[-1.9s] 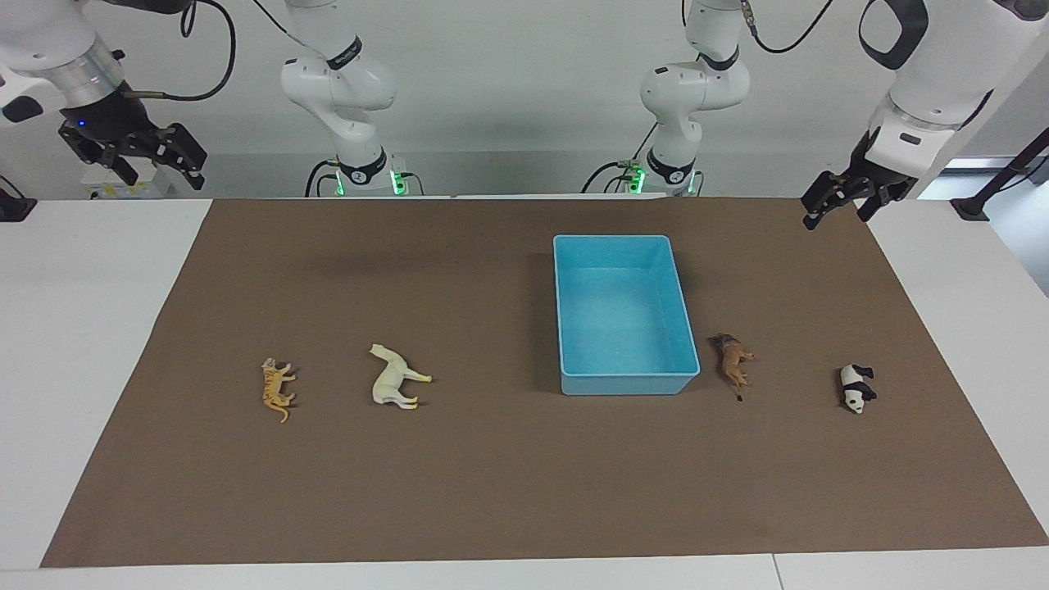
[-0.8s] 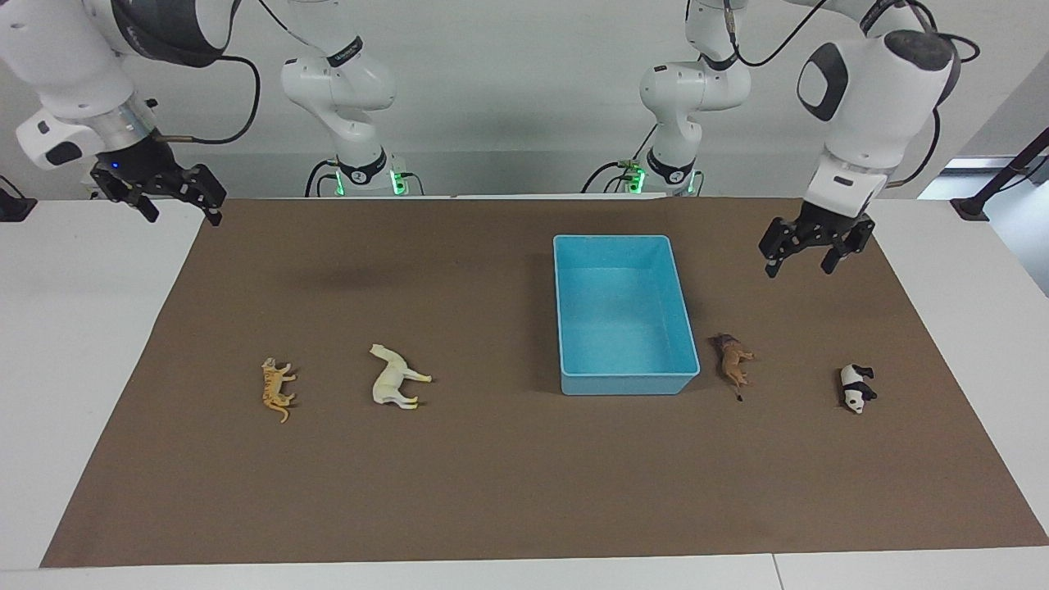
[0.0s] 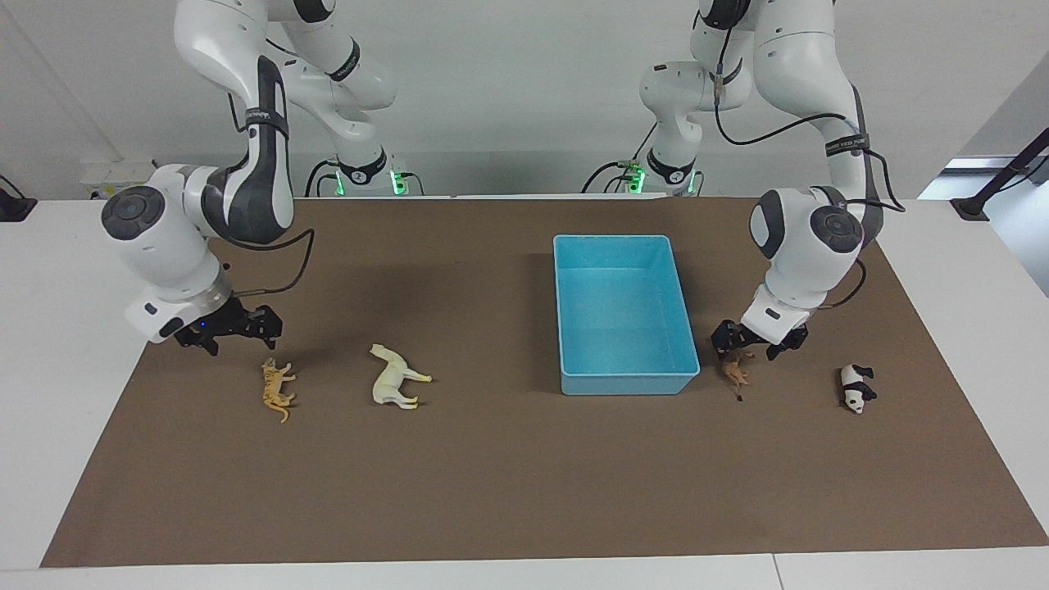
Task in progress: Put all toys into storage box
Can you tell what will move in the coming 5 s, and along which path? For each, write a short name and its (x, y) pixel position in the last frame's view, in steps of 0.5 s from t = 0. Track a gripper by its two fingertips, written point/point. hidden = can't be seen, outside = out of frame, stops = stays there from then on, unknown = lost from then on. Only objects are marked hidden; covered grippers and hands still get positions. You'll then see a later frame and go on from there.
orange toy tiger: (277, 387) (277, 387) (277, 387) (277, 388) (276, 387) (258, 335) (357, 259) (531, 237) (595, 271) (574, 295) (575, 292)
brown toy lion: (734, 361) (734, 361) (732, 363) (759, 356) (659, 306) (610, 332) (610, 329) (610, 329) (611, 331) stops
left gripper: (213, 354)/(272, 347) (229, 377)/(284, 366) (250, 389)/(302, 375) (260, 392)/(300, 382) (262, 389)/(296, 382) (245, 333)/(283, 329) (344, 251)/(385, 253) (515, 235)/(551, 235) (583, 264)/(621, 266) (572, 261)/(624, 267) (437, 308)/(492, 324)
right gripper: (721, 359)/(772, 359) (715, 359)/(763, 357) (716, 361)/(753, 360) (744, 351)/(780, 349) (644, 295)/(682, 291) (630, 290)/(685, 285) (776, 319)/(834, 318) (836, 353)/(892, 359) (832, 379)/(886, 383) (826, 379)/(877, 385) (830, 383)/(865, 388)

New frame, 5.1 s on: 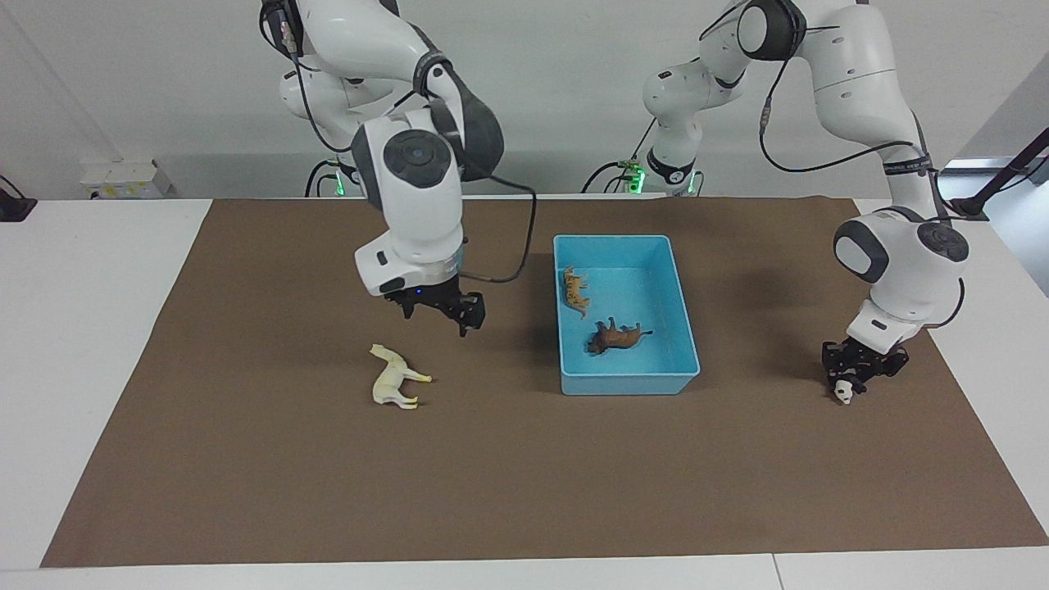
cream toy horse: (395, 379) (395, 379) (395, 379) (391, 379) (426, 325) (588, 285) (634, 323) stops
brown toy lion: (616, 338) (616, 338) (616, 337) (602, 326) stops
black and white toy panda: (847, 380) (817, 340) (664, 312) (654, 357) (652, 365) (652, 365) (650, 362) (641, 365) stops
left gripper: (408, 318)/(464, 336) (361, 357)/(411, 372) (359, 375)/(406, 388) (364, 381)/(402, 390) (402, 326)/(438, 337) (562, 286)/(601, 287) (603, 290)/(653, 295) (555, 275)/(611, 284) (267, 269)/(337, 273) (219, 247)/(285, 246) (187, 213)/(254, 212)
right gripper: (831, 383)/(862, 388) (800, 342)/(835, 345) (650, 311)/(681, 313) (682, 311)/(733, 303) (803, 278)/(858, 270) (794, 234)/(850, 227) (790, 226)/(846, 220) (786, 228)/(842, 223) (780, 231)/(836, 226) stops

